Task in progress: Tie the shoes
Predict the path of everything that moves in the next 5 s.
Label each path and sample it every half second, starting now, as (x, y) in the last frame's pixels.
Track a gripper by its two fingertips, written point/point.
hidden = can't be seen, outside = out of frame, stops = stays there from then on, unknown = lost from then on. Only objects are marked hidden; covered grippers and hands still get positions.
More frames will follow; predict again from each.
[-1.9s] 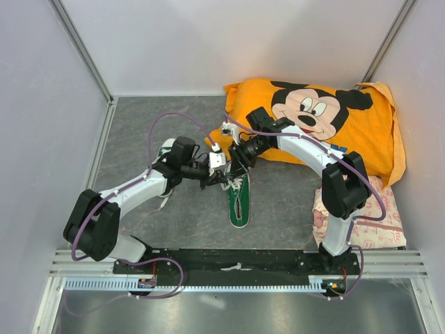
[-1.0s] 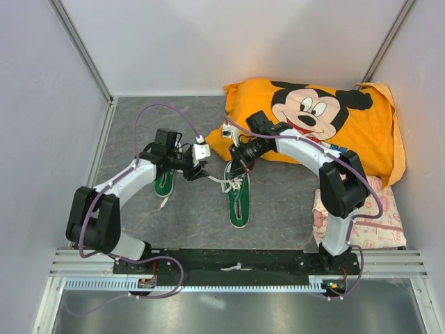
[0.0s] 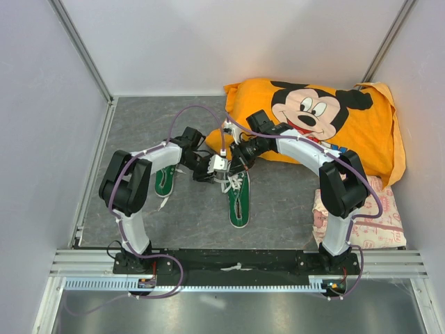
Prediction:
white shoelace: (232, 182) (231, 182) (230, 180) (230, 181) (229, 183) (233, 187) (237, 189) stops
robot's left gripper: (215, 177)/(214, 182) (206, 188)/(206, 188) (208, 164)/(207, 173) (206, 173)/(206, 175) (198, 191)/(198, 191) (239, 202)/(239, 202) (263, 195)/(262, 196) (232, 173)/(233, 187) (206, 178)/(210, 186) stops
robot's right gripper: (230, 174)/(230, 174) (230, 173)/(230, 173) (231, 172)/(231, 172) (231, 171)/(231, 171) (231, 171)/(231, 171) (230, 169)/(230, 169) (230, 170)/(230, 170) (228, 173)/(228, 173) (219, 179)/(219, 179) (217, 184)/(221, 178) (246, 180)/(249, 172)

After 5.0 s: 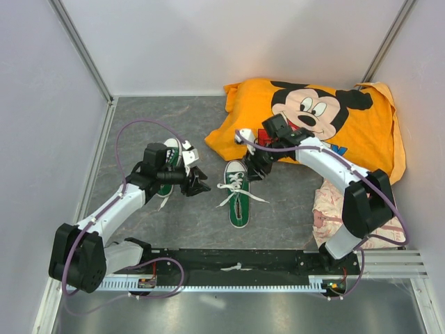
robot's left gripper: (208, 178)/(210, 188) (208, 178)/(210, 188) (208, 177)/(210, 188) (208, 178)/(210, 188) (221, 185)/(224, 198) (231, 185)/(235, 197) (232, 184)/(237, 194) (234, 185)/(237, 193) (234, 189)/(237, 195) (235, 188)/(237, 193) (234, 190)/(234, 190)
robot's right gripper: (246, 180)/(249, 172) (245, 191)/(245, 182) (243, 197)/(243, 195) (242, 193)/(242, 193) (239, 193)/(239, 193) (237, 191)/(237, 191) (236, 191)/(236, 191) (234, 189)/(234, 189) stops

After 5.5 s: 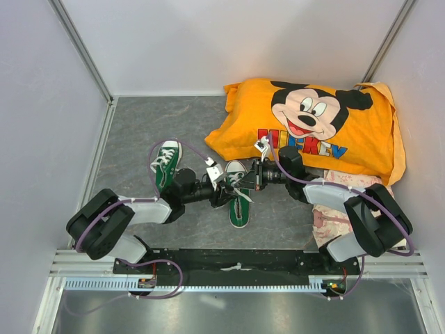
robot's right gripper: (235, 185)/(235, 185) (235, 186)/(235, 186) (235, 186)/(235, 186) (235, 186)/(235, 186) (238, 187)/(239, 187) (238, 179)/(240, 173) (239, 191)/(240, 185) (236, 189)/(236, 186) stops

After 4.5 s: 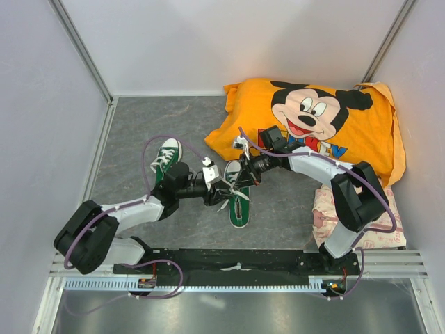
robot's left gripper: (231, 187)/(233, 195) (234, 186)/(236, 193) (235, 188)/(236, 189) (234, 187)/(236, 191) (233, 187)/(234, 190) (235, 188)/(235, 188) (234, 191)/(234, 191) (234, 190)/(234, 190) (234, 190)/(234, 190) (234, 188)/(234, 188) (233, 185)/(233, 185)
robot's right gripper: (234, 188)/(234, 188) (234, 188)/(234, 188) (235, 187)/(235, 187) (235, 187)/(235, 187) (235, 186)/(235, 186) (235, 186)/(235, 186) (234, 181)/(235, 178) (234, 183)/(236, 180) (237, 184)/(237, 184) (237, 179)/(237, 179) (236, 180)/(236, 180)

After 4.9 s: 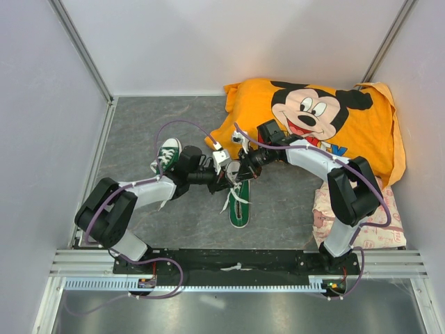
robot's right gripper: (236, 180)/(236, 180) (235, 180)/(235, 180) (236, 181)/(236, 181) (242, 174)/(244, 172) (245, 177)/(246, 176) (242, 180)/(243, 179) (242, 181)/(243, 179) (245, 181)/(246, 180) (243, 183)/(244, 182) stops

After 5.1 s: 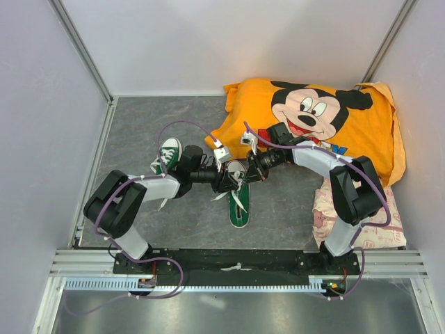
robot's left gripper: (238, 184)/(240, 187) (225, 179)/(229, 186) (225, 176)/(231, 180) (234, 177)/(239, 180) (236, 175)/(241, 178) (239, 178)/(239, 178) (233, 174)/(233, 174) (230, 174)/(230, 174) (229, 174)/(229, 174) stops
robot's right gripper: (243, 183)/(243, 183) (243, 182)/(243, 182) (240, 186)/(240, 186) (241, 185)/(241, 185) (241, 186)/(241, 186) (244, 189)/(244, 189) (250, 196)/(250, 196) (255, 201)/(255, 201) (256, 203)/(256, 203) (257, 203)/(257, 203) (259, 205)/(259, 205)

